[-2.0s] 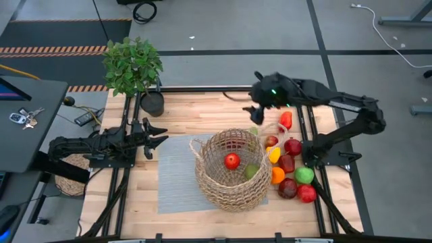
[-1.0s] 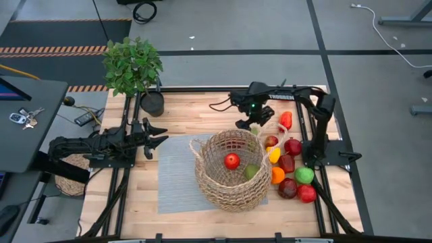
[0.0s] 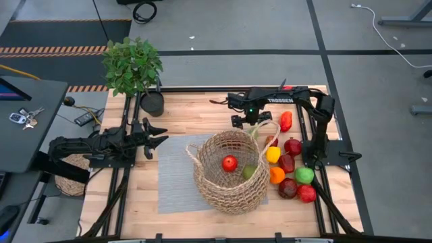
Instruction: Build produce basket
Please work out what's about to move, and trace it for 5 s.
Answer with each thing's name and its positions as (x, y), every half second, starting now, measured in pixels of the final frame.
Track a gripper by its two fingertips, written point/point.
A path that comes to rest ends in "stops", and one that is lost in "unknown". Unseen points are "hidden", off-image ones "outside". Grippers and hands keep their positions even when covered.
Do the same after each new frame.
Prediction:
green cucumber: (252, 138) (252, 138) (251, 138) (248, 126) (244, 120) (240, 114) (229, 151) (217, 167) (216, 178) stops
robot's right gripper: (243, 129)/(258, 128) (244, 135)/(258, 134) (248, 135)/(256, 134) (242, 121)/(249, 120) (232, 98)/(239, 94) (233, 112)/(239, 106) (223, 153)/(224, 144) (214, 173)/(214, 166) (219, 170)/(219, 158) (233, 135)/(235, 121) (219, 142)/(218, 128)

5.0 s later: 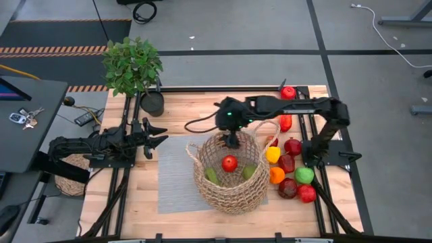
woven basket: (232, 171) (222, 171) (213, 170) (200, 168) (202, 165) stops
green cucumber: (213, 179) (205, 176) (196, 173) (184, 165) (188, 163) stops
red tomato: (229, 163) (222, 162) (214, 161) (207, 159) stops
green pear: (250, 173) (242, 175) (233, 176) (218, 177) (214, 179) stops
robot's right gripper: (219, 142)/(218, 128) (210, 142)/(209, 137) (200, 138)/(200, 137) (198, 135)/(198, 132) (209, 132)/(210, 123) (245, 128)/(248, 117) (266, 146)/(271, 136) (267, 159)/(275, 148) (267, 159)/(275, 146) (265, 161)/(273, 149) (265, 161)/(271, 151)

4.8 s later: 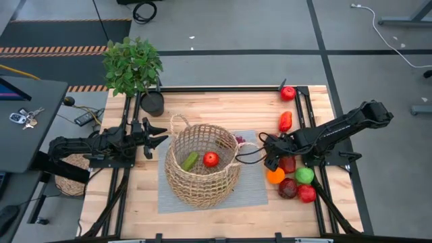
yellow bell pepper: hidden hidden (270, 128) (254, 112) (242, 108) (236, 111) (220, 123) (210, 139) (201, 155) (196, 168) (200, 173)
robot's right gripper: (265, 161)/(272, 150) (263, 157)/(269, 146) (263, 142)/(270, 130) (246, 118)/(255, 105) (235, 115)/(242, 101) (231, 119)/(238, 104) (215, 132)/(220, 117) (206, 150)/(209, 137) (195, 165)/(195, 152) (196, 180)/(193, 168) (196, 178)/(193, 163)

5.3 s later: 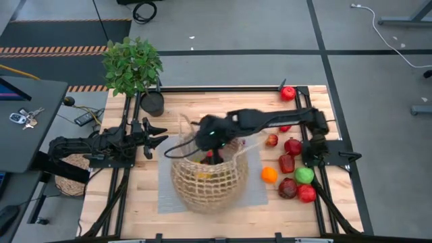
woven basket: (209, 172) (229, 195) (231, 198) (224, 186) (214, 168) stops
green cucumber: (194, 163) (206, 192) (208, 196) (204, 183) (199, 163) stops
red tomato: (213, 157) (220, 178) (222, 184) (219, 173) (215, 153) stops
green pear: (223, 177) (244, 191) (244, 189) (237, 178) (231, 164) stops
yellow bell pepper: (203, 175) (235, 218) (247, 212) (244, 193) (234, 179) stops
robot's right gripper: (201, 165)/(197, 147) (205, 168)/(203, 152) (205, 159)/(204, 142) (195, 135)/(198, 117) (193, 115)/(198, 97) (204, 124)/(208, 106) (239, 119)/(245, 103) (262, 132)/(272, 120) (266, 143)/(277, 132) (268, 145)/(279, 136) (267, 143)/(276, 135)

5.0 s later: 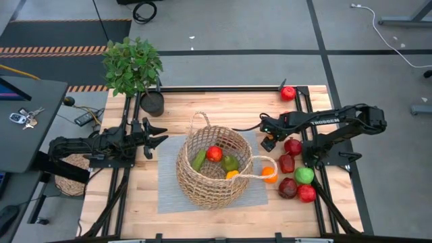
red-yellow apple: (271, 138) (264, 122) (252, 107) (250, 107) (240, 118) (230, 128) (223, 135) (215, 144) hidden hidden hidden
robot's right gripper: (267, 143)/(276, 135) (258, 126)/(267, 118) (247, 112)/(256, 102) (247, 118)/(253, 106) (240, 124)/(241, 109) (228, 139)/(230, 124) (225, 141)/(221, 125) (218, 151)/(212, 137) (208, 169)/(201, 156) (210, 179)/(203, 165) (209, 173)/(202, 154)

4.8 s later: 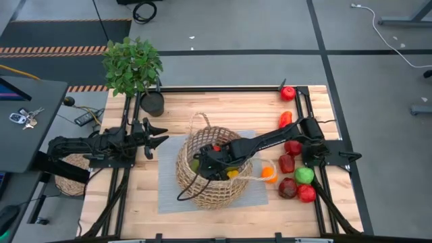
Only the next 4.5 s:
red-orange mango: (285, 122) (285, 122) hidden hidden hidden (285, 122) (285, 122) (284, 122) (274, 107) (256, 89)
robot's right gripper: (211, 181)/(203, 164) (212, 148)/(209, 129) (245, 133)/(252, 116) (264, 120)/(276, 108) (277, 124)/(292, 120) (278, 118)/(292, 116) (275, 121)/(288, 122) (277, 123)/(288, 123) (270, 114)/(279, 113) (249, 88)/(255, 82)

